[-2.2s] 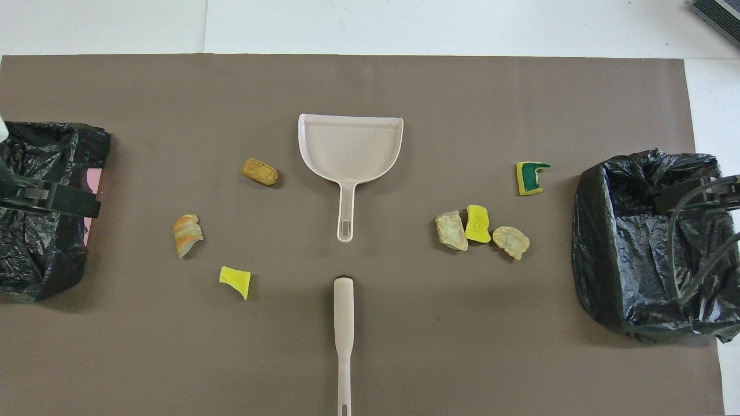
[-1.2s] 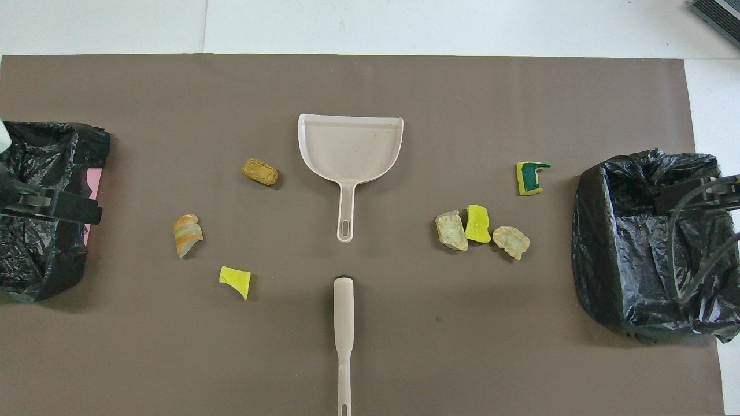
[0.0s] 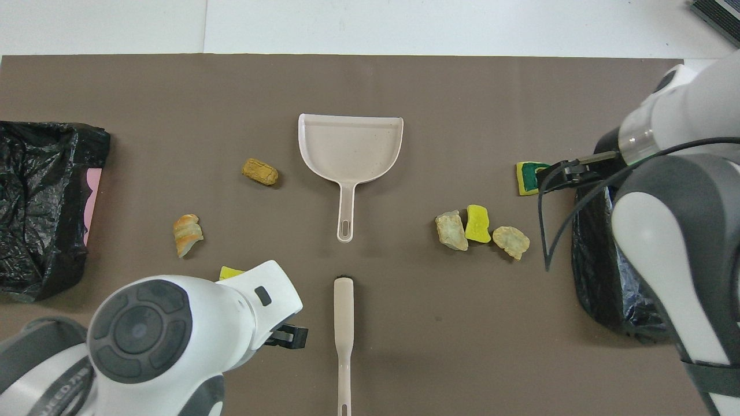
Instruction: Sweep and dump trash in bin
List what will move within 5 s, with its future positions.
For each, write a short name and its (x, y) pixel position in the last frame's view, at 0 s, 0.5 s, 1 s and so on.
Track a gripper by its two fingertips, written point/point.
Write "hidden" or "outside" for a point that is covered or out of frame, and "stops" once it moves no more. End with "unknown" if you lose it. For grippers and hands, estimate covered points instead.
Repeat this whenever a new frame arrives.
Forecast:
beige hand brush: (343, 344) (343, 344) (343, 344) (343, 344) (342, 344) (321, 342) (270, 332) (222, 322) (194, 313) (193, 307) (206, 276)
orange striped bread piece: (187, 235) (187, 235) (187, 235) (187, 235) (187, 235) (187, 235) (187, 235) (187, 235) (187, 234) (190, 233) (219, 222)
robot's left gripper: (287, 329)/(232, 318) (334, 370)/(285, 360) (365, 392)/(319, 386) (358, 388)/(328, 385) (348, 386)/(336, 385) (333, 386)/(321, 385) (267, 365)/(253, 369) (220, 343)/(207, 350) (215, 335)/(203, 342) (222, 312)/(210, 318) (235, 287)/(223, 292)
robot's right gripper: (595, 177)/(542, 186) (499, 161)/(450, 166) (438, 160)/(391, 159) (394, 170)/(349, 163) (376, 185)/(332, 180) (374, 200)/(335, 197) (358, 210)/(347, 210) (365, 209)/(340, 207) (358, 208)/(344, 207) (372, 200)/(357, 202) (416, 196)/(403, 204)

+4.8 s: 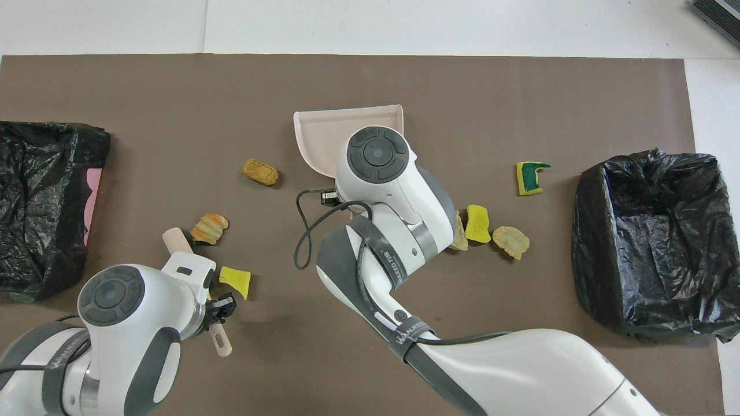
beige dustpan: (351, 154) (368, 174) (374, 202) (375, 203) (370, 212) stops
beige hand brush: (198, 290) (216, 261) (221, 298) (221, 315) (246, 298) (274, 260) (277, 262) (240, 224) (225, 217) (212, 210) (254, 224)
brown nugget: (260, 172) (260, 172) (260, 172) (260, 172) (260, 172) (260, 172) (260, 172) (260, 172) (260, 172) (260, 172) (296, 183)
orange striped bread piece: (208, 229) (232, 214) (232, 214) (232, 214) (233, 211) (238, 199) (239, 196) (248, 189) (246, 191) (244, 194) (280, 205)
yellow sponge wedge: (236, 281) (240, 276) (240, 276) (240, 276) hidden (281, 235) (291, 233) (266, 199) (253, 203) (240, 209) (276, 226)
robot's left gripper: (229, 297)/(217, 302) (234, 289)/(222, 294) (247, 322)/(236, 331) (270, 322)/(262, 333) (292, 289)/(285, 299) (300, 283)/(290, 290) (283, 276)/(271, 282) (252, 257)/(240, 260) (215, 246)/(202, 247) (220, 245)/(207, 244) (248, 255)/(236, 253)
robot's right gripper: (400, 196)/(385, 201) (428, 196)/(419, 208) (433, 207)/(429, 221) stops

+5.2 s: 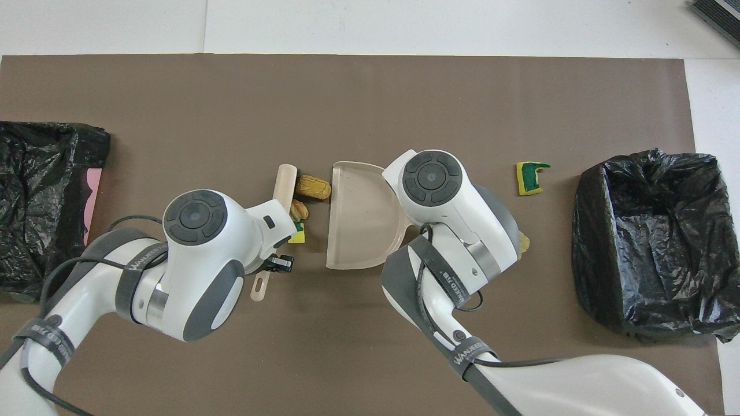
beige dustpan: (370, 216) (370, 216) (370, 216) (379, 208) (402, 197) (438, 192) (495, 190) (586, 196) (677, 230) (734, 259) (732, 276)
beige hand brush: (274, 230) (292, 239) (327, 241) (329, 238) (305, 243) (303, 276) (314, 326) (326, 362) stops
brown nugget: (312, 187) (321, 192) (361, 204) (392, 205) (416, 195) (453, 190) (509, 188) (599, 195) (684, 222) (714, 242) (655, 250)
orange striped bread piece: (296, 210) (314, 217) (350, 232) (374, 234) (392, 223) (428, 219) (482, 218) (569, 225) (660, 256) (713, 283) (698, 301)
yellow sponge wedge: (293, 233) (311, 242) (355, 238) (375, 213) (382, 189) (417, 186) (471, 185) (558, 190) (650, 223) (690, 254) (645, 274)
robot's left gripper: (271, 264)/(260, 262) (333, 294)/(321, 293) (357, 279)/(344, 280) (335, 271)/(322, 273) (317, 273)/(305, 275) (313, 331)/(300, 333) (336, 394)/(323, 396) (340, 402)/(327, 403) (337, 404)/(323, 404) (349, 374)/(304, 374) (306, 251)/(256, 252)
robot's right gripper: (432, 210)/(431, 224) (432, 211)/(431, 225) (433, 211)/(431, 225) (441, 202)/(439, 216) (464, 191)/(462, 206) (527, 180)/(528, 195) (622, 182)/(622, 199) (736, 202)/(736, 219) outside outside outside

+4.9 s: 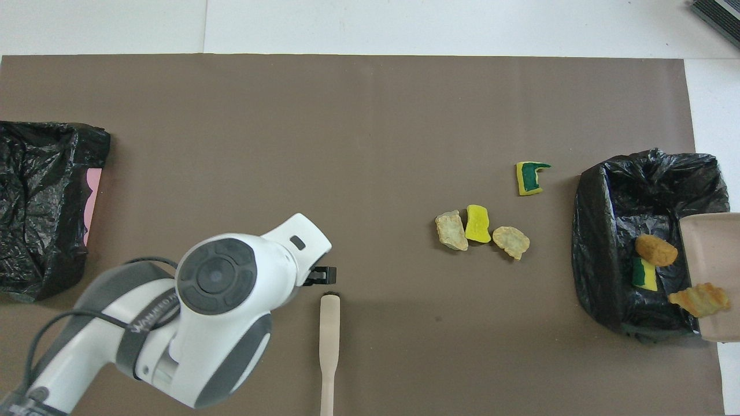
beige dustpan: (731, 276) (738, 277) (716, 241) (675, 220) (574, 196) (481, 177) (444, 169) (359, 163) (353, 163) stops
brown nugget: (656, 250) (653, 251) (645, 245) hidden hidden hidden (631, 243) stops
orange striped bread piece: (700, 300) (693, 303) (663, 302) (657, 302) (657, 302) hidden (657, 302) stops
robot's left gripper: (317, 270)/(268, 270) (234, 212)/(175, 207) (138, 206)/(68, 197) (111, 206)/(40, 198) (88, 205)/(18, 199) (85, 208)/(16, 201) (85, 209)/(15, 202) (85, 208)/(16, 201) (92, 201)/(24, 194) (94, 198)/(25, 190) (130, 177)/(64, 166)
robot's right gripper: outside outside outside (739, 201)/(738, 220) (593, 208)/(586, 223) (492, 214)/(480, 222) (415, 215)/(400, 216) (362, 211)/(348, 209) (369, 216)/(329, 214) (361, 276)/(315, 277) (354, 346)/(308, 347)

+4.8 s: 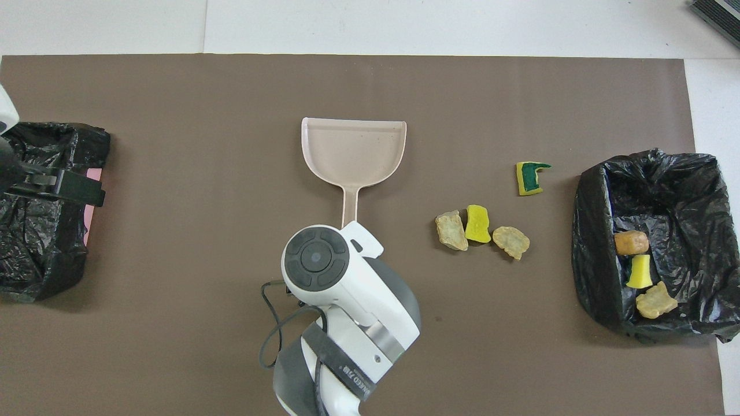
beige dustpan: (353, 163) (353, 163) (353, 163) (353, 163) (353, 163) (353, 161) (351, 156) (327, 169) (332, 193) (344, 218) (346, 226)
beige hand brush: hidden hidden hidden (330, 361) (345, 351) (375, 334) (428, 297) (516, 253) (520, 237) (504, 227) (462, 228)
green and yellow sponge piece: (531, 178) (531, 178) (531, 178) (531, 178) (531, 178) (531, 178) (531, 178) (531, 178) (508, 181) (480, 185) (431, 195)
pale bread chunk: (451, 230) (451, 230) (451, 230) (451, 230) (451, 230) (451, 230) (451, 230) (451, 230) (451, 230) (451, 230) (422, 240)
curved yellow sponge piece: (478, 223) (478, 223) (478, 223) (478, 223) (478, 223) (478, 223) (478, 223) (478, 223) (478, 223) (478, 223) (442, 231)
robot's left gripper: (105, 177)/(37, 168) (222, 190)/(163, 177) (324, 212)/(275, 204) (365, 218)/(321, 213) (363, 214)/(326, 212) (352, 210)/(338, 209) (312, 208)/(299, 202) (273, 217)/(265, 205) (278, 233)/(275, 219) (283, 243)/(280, 229) (283, 247)/(280, 232)
robot's right gripper: (354, 321)/(308, 322) (355, 386)/(309, 388) (351, 401)/(319, 400) (342, 398)/(327, 397) (342, 387)/(330, 385) (399, 354)/(386, 351) (481, 300)/(468, 298) (565, 261)/(552, 261) (568, 239)/(555, 240) (517, 245)/(505, 247) (446, 256)/(434, 259)

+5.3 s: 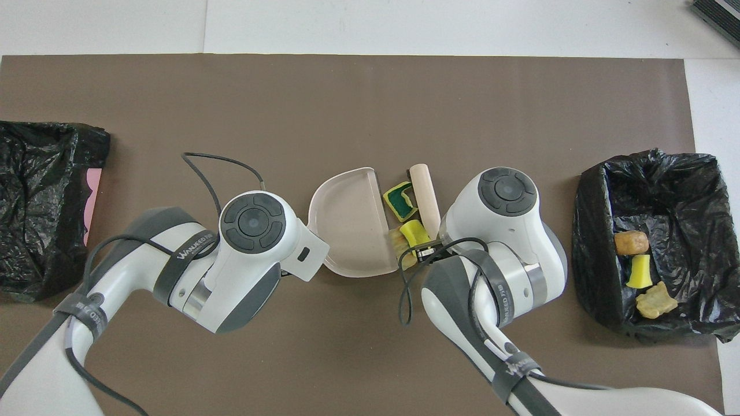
beige dustpan: (346, 226) (346, 226) (346, 229) (345, 237) (344, 240) (342, 241) (342, 242) (341, 241) (325, 234) (236, 213) (178, 206)
beige hand brush: (434, 231) (388, 216) (450, 219) (523, 243) (508, 263) (486, 282) (397, 269) (377, 247) (415, 254) (406, 276) (368, 297)
green and yellow sponge piece: (400, 201) (341, 211) (340, 214) (339, 220) (338, 222) (338, 224) (337, 223) (329, 218) (318, 213) (229, 190) (172, 181)
pale bread chunk: (401, 247) (401, 250) (401, 250) (401, 253) (401, 253) (401, 253) (372, 253) (350, 248) (343, 244) (254, 227) (200, 223)
curved yellow sponge piece: (416, 237) (404, 244) (404, 244) (404, 247) (403, 248) (402, 249) (368, 250) (345, 243) (335, 238) (242, 219) (183, 214)
flat pale bread piece: hidden hidden hidden (511, 242) (488, 239) (462, 236) (373, 221) (351, 212) (345, 211) (258, 190) (202, 183)
robot's left gripper: (283, 247)/(280, 233) (283, 248)/(280, 233) (282, 252)/(279, 238) (278, 258)/(276, 244) (278, 258)/(276, 244) (278, 258)/(276, 244) (278, 258)/(276, 243) (274, 255)/(272, 241) (236, 236)/(235, 222) (150, 223)/(150, 207) (20, 219)/(18, 202)
robot's right gripper: (402, 257)/(390, 259) (412, 247)/(400, 248) (493, 257)/(480, 257) (560, 296)/(547, 295) (551, 322)/(539, 321) (477, 311)/(465, 310) (389, 296)/(378, 295) (396, 286)/(384, 285) (452, 286)/(439, 285) (414, 310)/(400, 311) (357, 357)/(343, 358)

